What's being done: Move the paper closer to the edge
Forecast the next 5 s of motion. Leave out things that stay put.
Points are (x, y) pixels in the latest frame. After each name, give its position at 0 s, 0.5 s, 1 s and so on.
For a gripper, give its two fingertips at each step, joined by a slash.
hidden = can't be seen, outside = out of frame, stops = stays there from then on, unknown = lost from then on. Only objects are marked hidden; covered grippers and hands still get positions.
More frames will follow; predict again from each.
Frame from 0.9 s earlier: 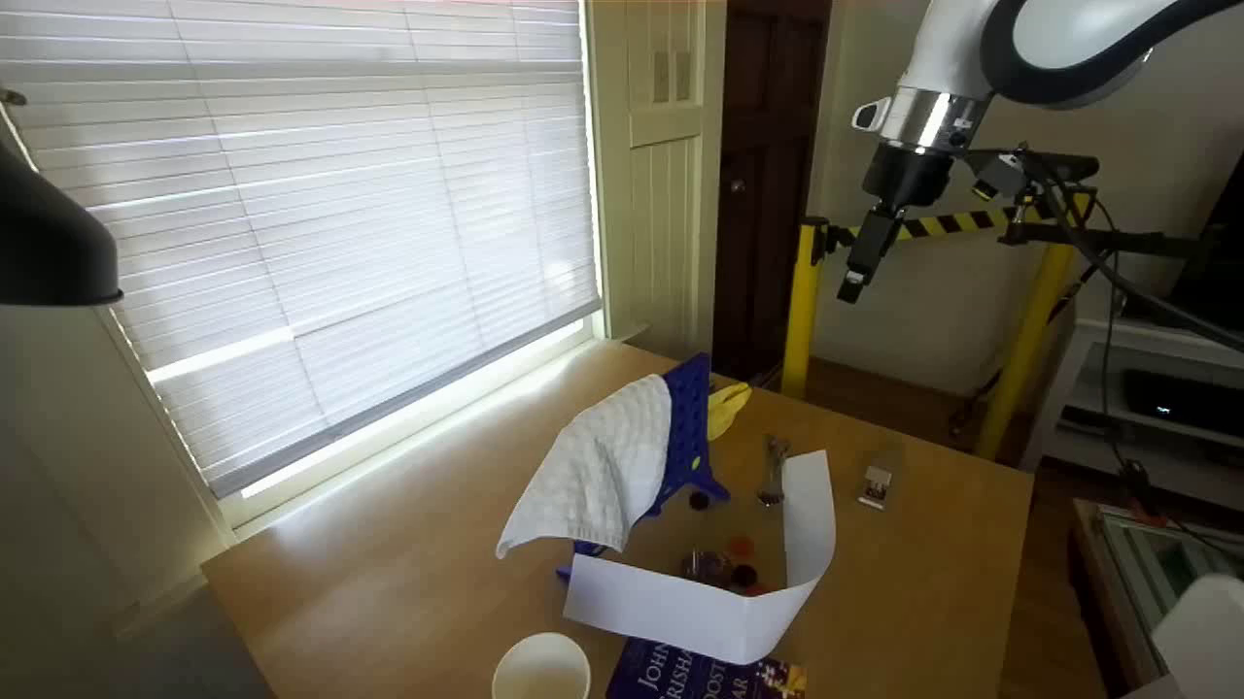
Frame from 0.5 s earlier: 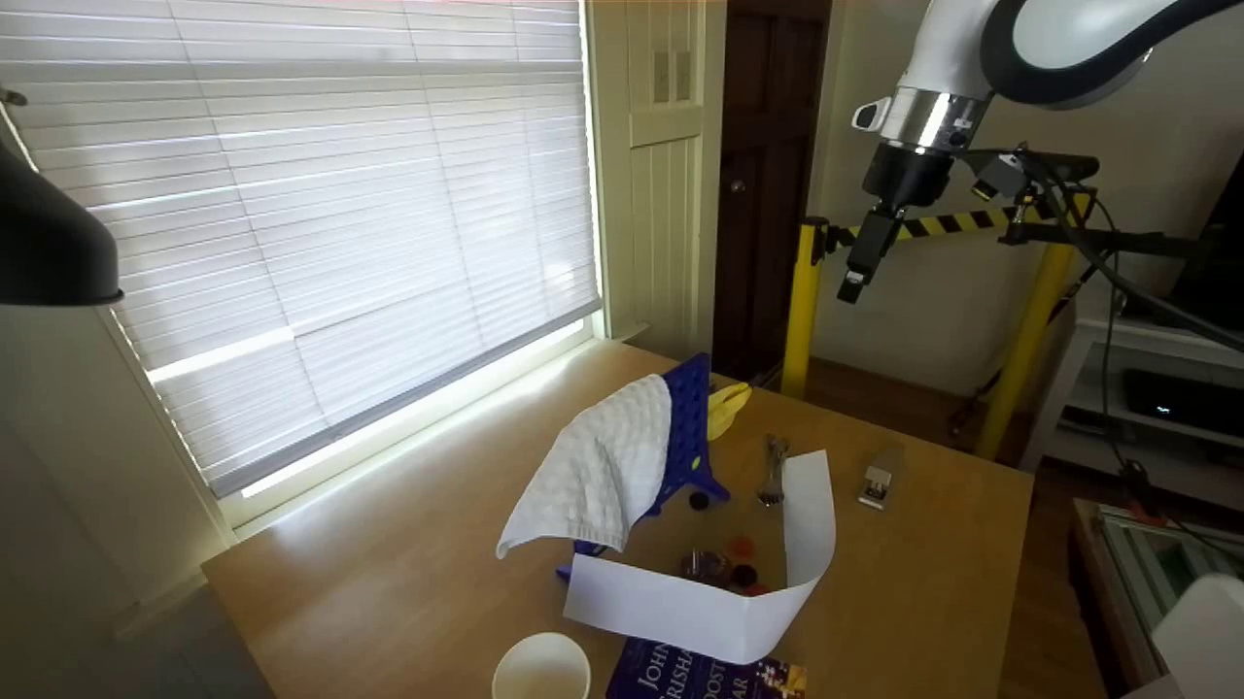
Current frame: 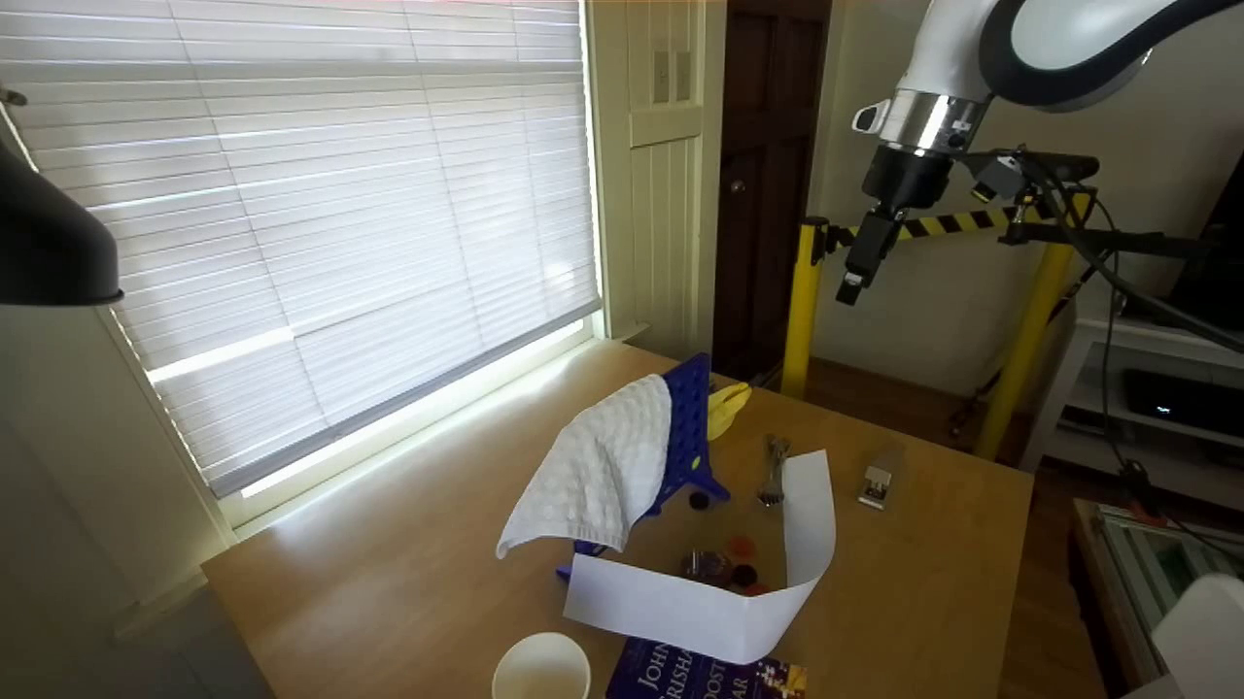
gripper: (859, 285)/(844, 301) (860, 374)/(829, 386) (863, 444)/(817, 450) (865, 454)/(818, 460) (862, 510)/(808, 509) (841, 529)/(786, 522) (826, 547)/(772, 539) (831, 533)/(775, 526) (863, 521)/(803, 517) (858, 538)/(800, 531) (849, 548)/(795, 542)

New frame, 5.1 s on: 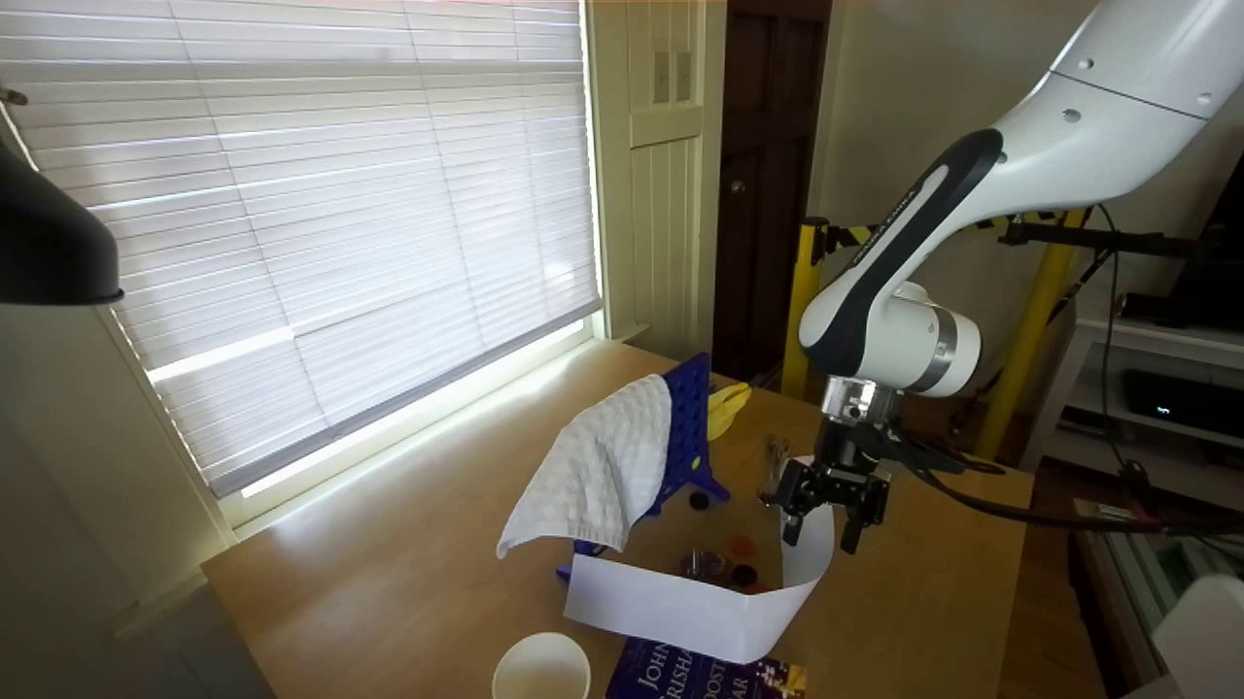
white paper strip: (729, 586) (743, 578) (757, 569) (803, 564) (891, 557) (941, 547) (961, 548) (962, 555) (964, 562) (960, 569) (962, 578)
gripper: (846, 550)/(793, 544) (809, 567)/(782, 562) (792, 558)/(791, 558) (840, 535)/(840, 535) (929, 516)/(928, 516) (990, 489)/(989, 490) (980, 499)/(980, 500) (969, 504)/(969, 505) (969, 507)/(969, 507) (969, 499)/(955, 520) (948, 475)/(914, 522)

